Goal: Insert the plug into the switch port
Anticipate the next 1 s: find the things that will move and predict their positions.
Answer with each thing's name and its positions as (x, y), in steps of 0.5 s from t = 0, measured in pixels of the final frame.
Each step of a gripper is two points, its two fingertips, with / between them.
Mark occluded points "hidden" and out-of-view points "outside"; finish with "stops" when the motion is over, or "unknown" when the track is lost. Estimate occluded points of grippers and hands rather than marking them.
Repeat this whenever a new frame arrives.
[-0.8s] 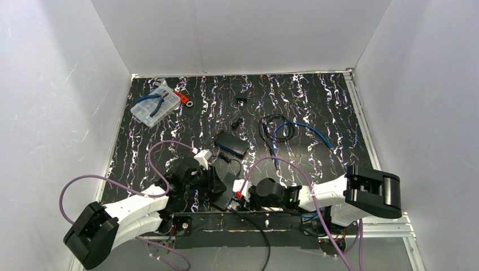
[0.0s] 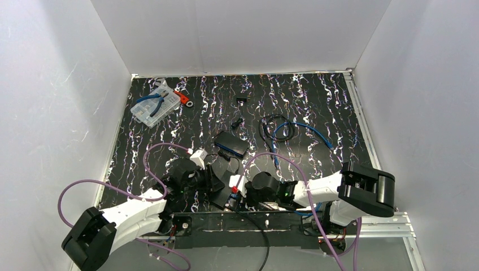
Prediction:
black network switch: (223, 189) (224, 190) (234, 184)
blue cable plug: (233, 196) (234, 194) (246, 189)
robot's left gripper: (221, 186)/(225, 186) (219, 190)/(228, 190) (210, 178)/(227, 179)
robot's right gripper: (236, 196)/(236, 196) (238, 193)/(238, 192) (250, 189)/(250, 188)

